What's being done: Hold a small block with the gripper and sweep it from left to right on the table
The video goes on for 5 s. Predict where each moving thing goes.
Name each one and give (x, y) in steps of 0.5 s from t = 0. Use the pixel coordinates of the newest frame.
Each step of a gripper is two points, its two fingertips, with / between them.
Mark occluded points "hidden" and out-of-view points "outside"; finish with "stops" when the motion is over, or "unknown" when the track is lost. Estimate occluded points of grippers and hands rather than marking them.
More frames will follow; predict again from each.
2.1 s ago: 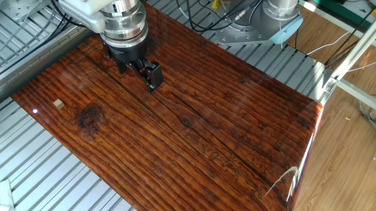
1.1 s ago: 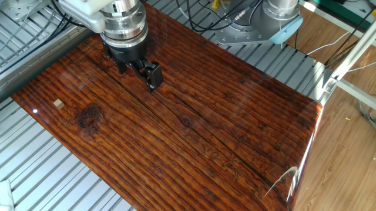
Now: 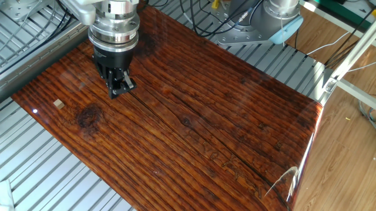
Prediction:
gripper: (112, 94)/(112, 94) (111, 95)/(111, 94) (112, 95)/(112, 95) (113, 94)/(113, 93) (114, 94)/(114, 93) (117, 92)/(117, 91) (123, 89)/(123, 89) (131, 85)/(130, 85) (107, 90)/(107, 90) (79, 91)/(78, 91) (69, 91)/(65, 89)

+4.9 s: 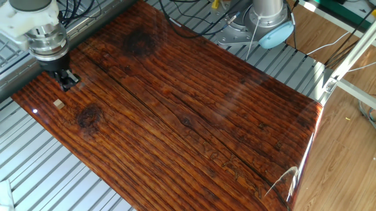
gripper: (69, 91)/(65, 89) (67, 91)/(63, 87) (60, 95)/(52, 88) (55, 99)/(47, 92) (56, 105)/(48, 98) (60, 107)/(51, 100) (61, 107)/(52, 100) stops

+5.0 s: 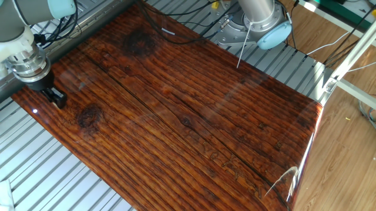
gripper: (63, 108)/(54, 102) (64, 108)/(55, 102) (64, 108)/(56, 102) (64, 107)/(58, 103) (62, 105)/(60, 103) stops

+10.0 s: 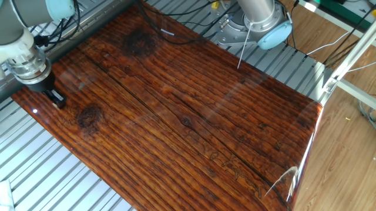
small wooden block: (57, 104) (58, 104) (58, 105) (58, 105) (58, 106) (58, 106) (57, 107) (55, 108) (52, 109) stops
gripper: (61, 107)/(61, 107) (62, 105)/(61, 105) (62, 107)/(62, 107) (62, 107)/(61, 107) (62, 108)/(62, 108) (61, 109)/(61, 108) (61, 108)/(61, 108) (58, 109)/(58, 109) (56, 111)/(55, 111) stops

